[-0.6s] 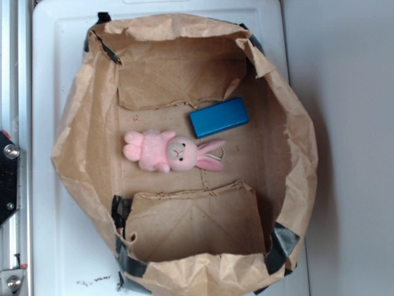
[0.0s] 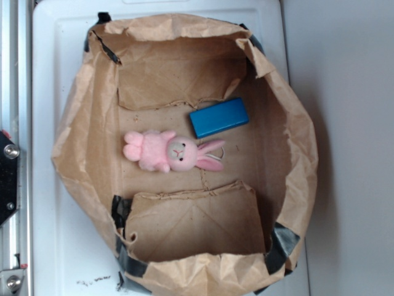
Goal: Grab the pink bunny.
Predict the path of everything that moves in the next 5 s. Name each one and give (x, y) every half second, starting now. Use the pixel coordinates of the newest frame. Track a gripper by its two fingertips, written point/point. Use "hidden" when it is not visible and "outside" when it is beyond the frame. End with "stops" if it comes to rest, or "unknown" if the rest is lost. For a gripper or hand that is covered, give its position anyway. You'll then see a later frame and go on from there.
black robot gripper: outside outside outside (120, 105)/(120, 188) (124, 102)/(124, 187) (138, 97)/(136, 183) (176, 89)/(168, 171) (190, 95)/(182, 170) (175, 115)/(170, 180) (164, 123)/(160, 183) (163, 126)/(160, 182)

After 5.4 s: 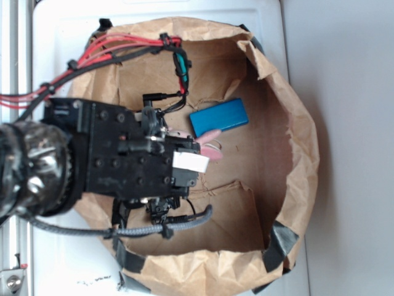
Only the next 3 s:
pink plush bunny: (172, 150) (172, 150) (171, 149) (166, 152) (163, 153) (163, 159) (167, 172)
black robot gripper: (163, 129)/(161, 183) (164, 128)/(161, 178) (160, 133)/(158, 169) (154, 138)/(152, 167) (149, 138)/(147, 169) (145, 142)/(143, 178) (148, 153)/(144, 193)

